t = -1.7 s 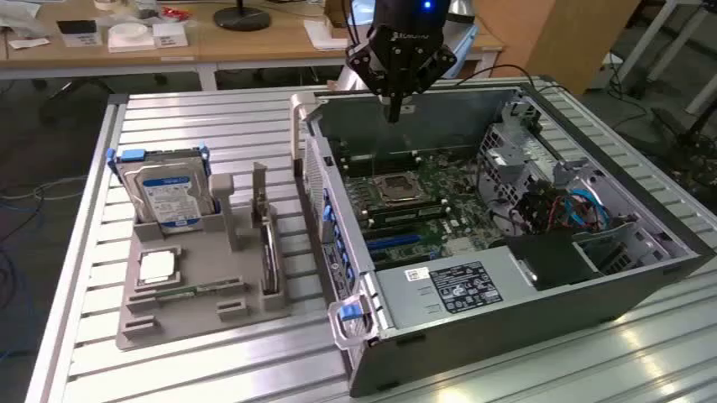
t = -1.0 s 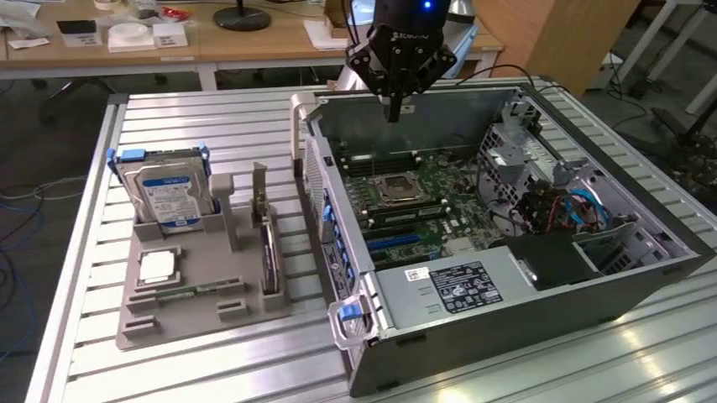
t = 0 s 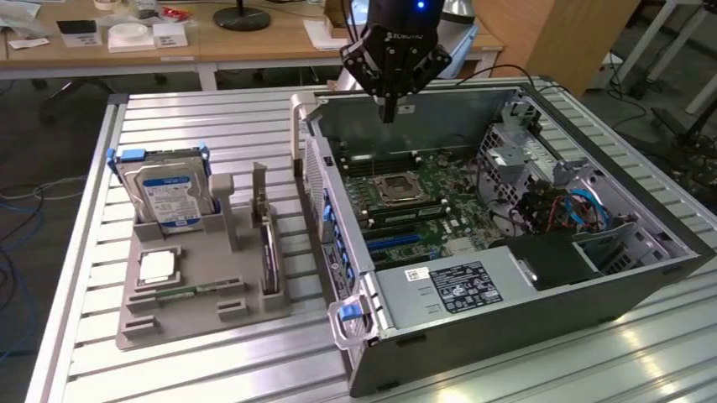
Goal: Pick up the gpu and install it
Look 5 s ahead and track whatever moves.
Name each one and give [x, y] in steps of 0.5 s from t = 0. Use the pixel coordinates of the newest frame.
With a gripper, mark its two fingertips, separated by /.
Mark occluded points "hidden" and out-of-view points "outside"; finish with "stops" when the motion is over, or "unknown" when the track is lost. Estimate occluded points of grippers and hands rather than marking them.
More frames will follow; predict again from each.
gripper: [385, 119]/[384, 119] [376, 120]/[376, 120] [367, 120]/[367, 120] [357, 121]/[357, 121] [348, 122]/[347, 122] [339, 123]/[338, 123] [326, 125]/[326, 125] [316, 125]/[315, 125] [307, 126]/[307, 126] [301, 126]/[300, 126] [295, 127]/[294, 127]

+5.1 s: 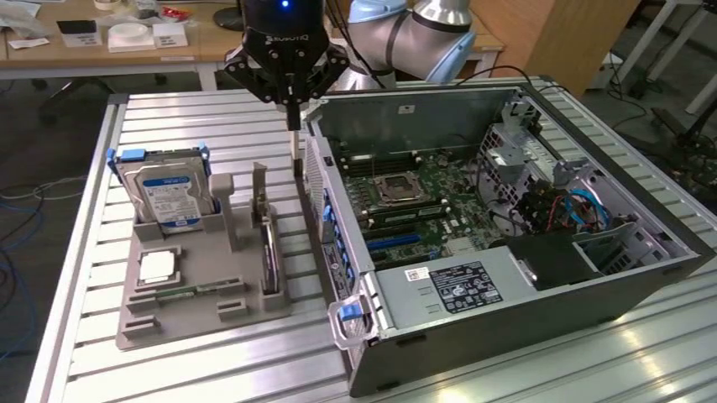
gripper: [293, 127]/[293, 127] [288, 127]/[288, 127] [288, 127]/[287, 127] [288, 127]/[287, 127] [287, 127]/[287, 127] [278, 128]/[278, 128] [273, 128]/[272, 128] [272, 128]/[272, 128] [272, 129]/[272, 129] [268, 130]/[267, 130] [265, 132]/[264, 132]

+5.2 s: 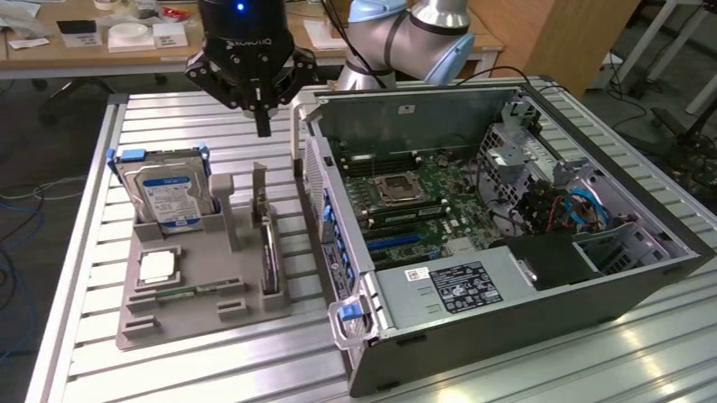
gripper: [264, 133]/[264, 133] [264, 138]/[263, 138] [264, 145]/[264, 145] [265, 151]/[264, 151] [266, 159]/[265, 159] [266, 165]/[266, 165] [266, 170]/[266, 170] [259, 171]/[258, 171] [256, 172]/[255, 172] stops

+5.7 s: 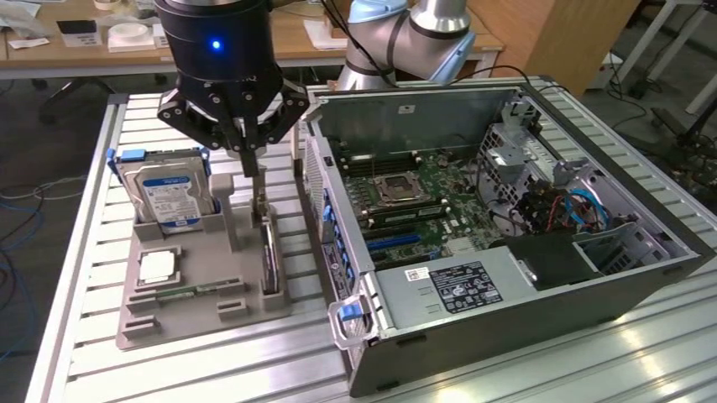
gripper: [253, 172]/[252, 172] [253, 172]/[252, 172] [261, 171]/[244, 173] [270, 170]/[234, 173] [273, 169]/[231, 173] [273, 171]/[231, 176] [274, 178]/[232, 182] [274, 183]/[233, 188] [274, 188]/[234, 193] [275, 191]/[235, 196] [275, 195]/[236, 199]

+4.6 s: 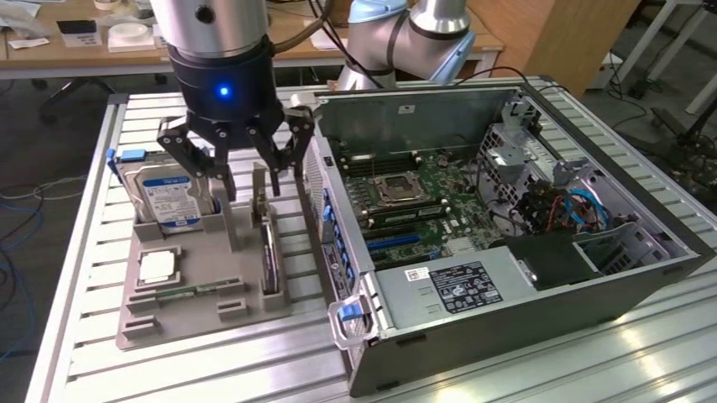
gripper: [275, 192]/[235, 196] [275, 195]/[236, 200] [275, 198]/[236, 203] [276, 202]/[237, 206] [276, 206]/[238, 211] [276, 209]/[238, 213] [276, 209]/[239, 213] [276, 209]/[238, 213] [275, 211]/[237, 215] [280, 211]/[243, 215] [281, 215]/[244, 219]

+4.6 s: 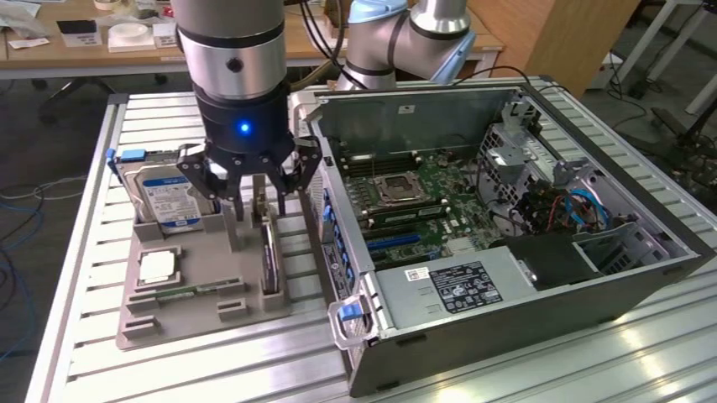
gripper: [280, 212]/[243, 215] [281, 216]/[244, 220] [281, 221]/[245, 225] [282, 226]/[246, 230] [282, 230]/[247, 234] [283, 234]/[248, 238] [283, 238]/[249, 242] stops

